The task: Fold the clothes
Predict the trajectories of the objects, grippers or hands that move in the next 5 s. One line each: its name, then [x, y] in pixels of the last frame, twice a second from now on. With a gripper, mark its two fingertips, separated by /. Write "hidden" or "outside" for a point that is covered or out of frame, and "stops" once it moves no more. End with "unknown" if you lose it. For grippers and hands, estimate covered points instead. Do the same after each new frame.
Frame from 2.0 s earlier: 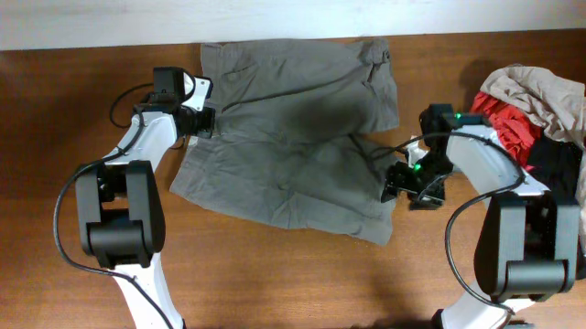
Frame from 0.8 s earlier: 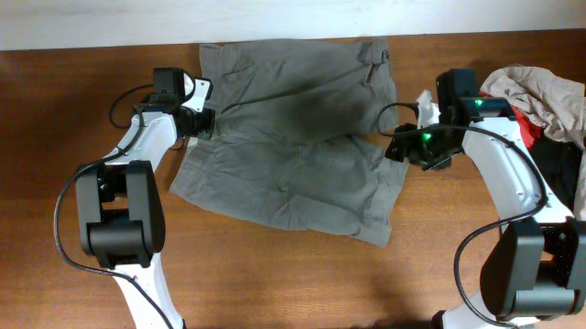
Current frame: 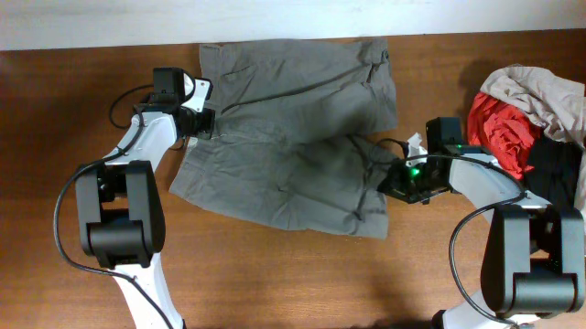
grey shorts: [292, 137] [297, 125] [299, 122] [297, 123] [296, 124] [296, 124] [293, 122] [292, 119] [287, 120] stops
robot's left gripper: [203, 121]/[203, 121] [202, 122]/[202, 122] [198, 121]/[201, 122] [182, 133]/[209, 135] [197, 174]/[213, 174] [211, 182]/[211, 182] [201, 178]/[201, 178] [183, 151]/[183, 151] [176, 143]/[176, 143] [176, 143]/[176, 143] [170, 144]/[179, 144]
robot's right gripper: [379, 189]/[379, 189] [406, 141]/[406, 141] [399, 130]/[415, 137] [397, 161]/[428, 169] [398, 178]/[430, 187] [393, 188]/[415, 193] [394, 199]/[394, 199] [398, 145]/[398, 145] [380, 138]/[404, 149] [371, 177]/[397, 183] [369, 188]/[370, 188]

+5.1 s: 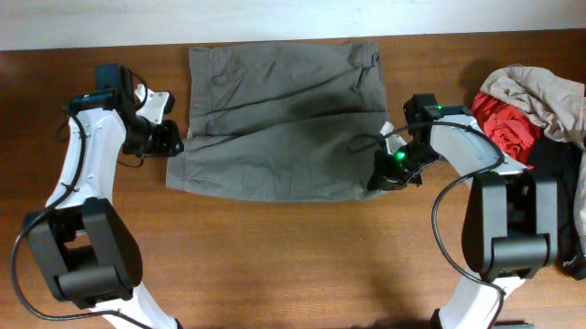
grey shorts: [286, 122] [287, 122] [288, 122] [280, 122] [279, 140] [281, 152] [282, 153] [282, 149] [270, 144] stops
robot's left gripper: [166, 147]/[181, 147] [162, 167]/[182, 166] [188, 192]/[188, 192] [164, 161]/[164, 161] [151, 162]/[151, 162] [157, 160]/[157, 160] [153, 156]/[153, 156] [146, 110]/[146, 110] [141, 110]/[152, 110] [128, 124]/[168, 124] [200, 148]/[204, 149]
robot's right gripper: [370, 188]/[370, 188] [373, 178]/[374, 178] [378, 177]/[378, 177] [381, 177]/[381, 177] [406, 167]/[406, 167] [413, 167]/[413, 167] [423, 170]/[423, 170] [404, 110]/[405, 110] [365, 94]/[376, 96] [373, 124]/[402, 135] [329, 151]/[332, 151]

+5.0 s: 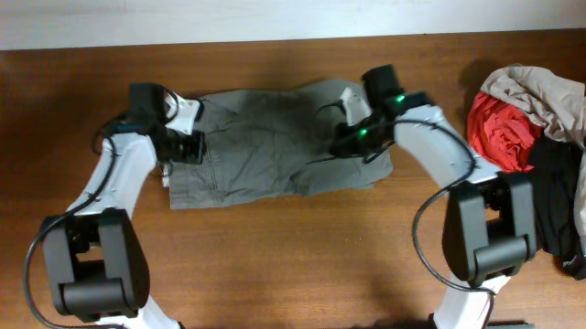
grey shorts: [273, 144] [276, 148] [275, 154] [275, 154] [276, 157] [277, 162] stops
robot's left gripper: [200, 148]/[204, 149] [189, 177]/[190, 177] [173, 155]/[179, 154] [197, 109]/[209, 110] [203, 132]/[215, 133] [171, 147]/[186, 144] [173, 110]/[190, 106] [187, 97]/[206, 99] [116, 79]/[179, 91] [112, 117]/[165, 112] [131, 177]/[164, 155]
robot's right gripper: [329, 151]/[332, 151] [372, 188]/[372, 188] [394, 175]/[394, 175] [342, 132]/[342, 132] [332, 158]/[332, 158] [361, 165]/[361, 165] [374, 163]/[378, 163] [389, 164]/[403, 169] [370, 170]/[387, 172] [363, 168]/[390, 166] [367, 166]/[395, 164]

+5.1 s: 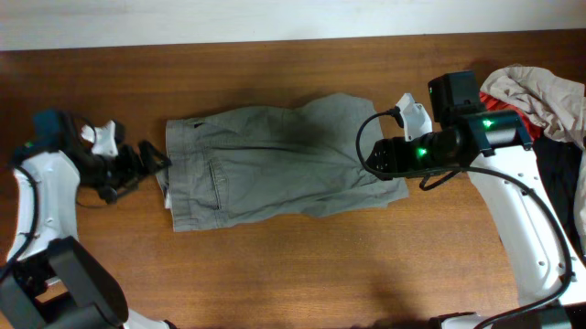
grey shorts: [277, 163] [277, 163] [288, 160] [263, 150] [240, 140] [248, 137] [250, 139] [250, 139] [251, 140] [259, 145] [266, 148]
robot's left gripper: [137, 184]/[169, 163] [152, 197]/[180, 178] [185, 180]/[197, 175] [172, 156]/[172, 155] [176, 93]/[176, 93] [255, 117]/[260, 118] [232, 90]/[269, 99] [219, 89]/[219, 89] [241, 102]/[241, 102] [222, 90]/[232, 91] [187, 98]/[214, 86]
robot's right gripper: [367, 167]/[396, 165] [367, 167]/[396, 165] [368, 168]/[396, 166] [369, 172]/[397, 170] [377, 168]/[405, 169] [393, 170]/[419, 176] [391, 170]/[417, 175] [353, 132]/[356, 132] [279, 142]/[279, 142] [298, 165]/[298, 165] [358, 128]/[382, 129]

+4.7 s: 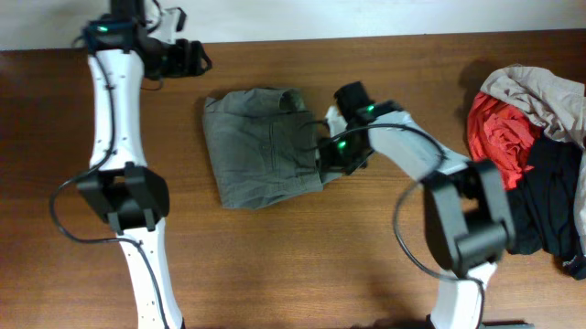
grey shorts: [266, 148] [266, 148] [276, 147] [252, 139] [172, 122] [102, 96] [90, 95] [110, 126] [117, 145] [113, 154] [112, 157]
robot's left gripper: [184, 68]/[214, 65] [189, 123]/[219, 106] [213, 155]/[235, 135] [258, 150]/[258, 150] [167, 87]/[168, 87] [79, 90]/[79, 89] [53, 61]/[53, 60] [94, 131]/[95, 130] [92, 180]/[96, 173] [61, 164]/[72, 143] [56, 119]/[60, 117]
robot's right gripper: [321, 169]/[321, 169] [385, 127]/[421, 131] [390, 134]/[427, 138] [390, 134]/[427, 138] [391, 135]/[427, 139] [391, 135]/[427, 139] [391, 137]/[427, 141] [392, 145]/[428, 149] stops

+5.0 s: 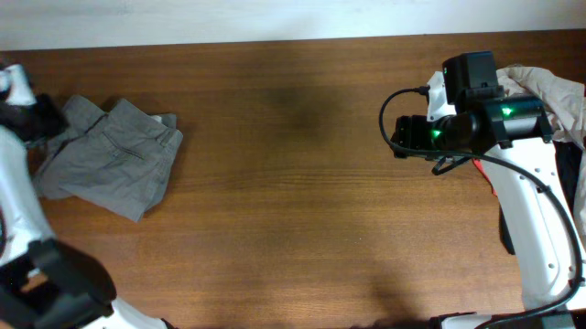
grey shorts: [112, 157] [124, 160] [134, 146] stops
robot's left gripper: [56, 119]/[60, 117] [111, 179]/[111, 179] [138, 165]/[138, 165] [97, 112]/[113, 107] [201, 89]/[247, 120] [168, 103]/[232, 122] [158, 109]/[223, 125] stops
robot's right gripper: [392, 144]/[428, 148] [392, 148]/[427, 152] [389, 148]/[424, 153] [389, 141]/[424, 145] [404, 110]/[446, 110] [411, 121]/[466, 114] [408, 119]/[463, 113] [415, 133]/[472, 125] [484, 155]/[568, 142] [420, 216]/[473, 211] [407, 227]/[453, 223]

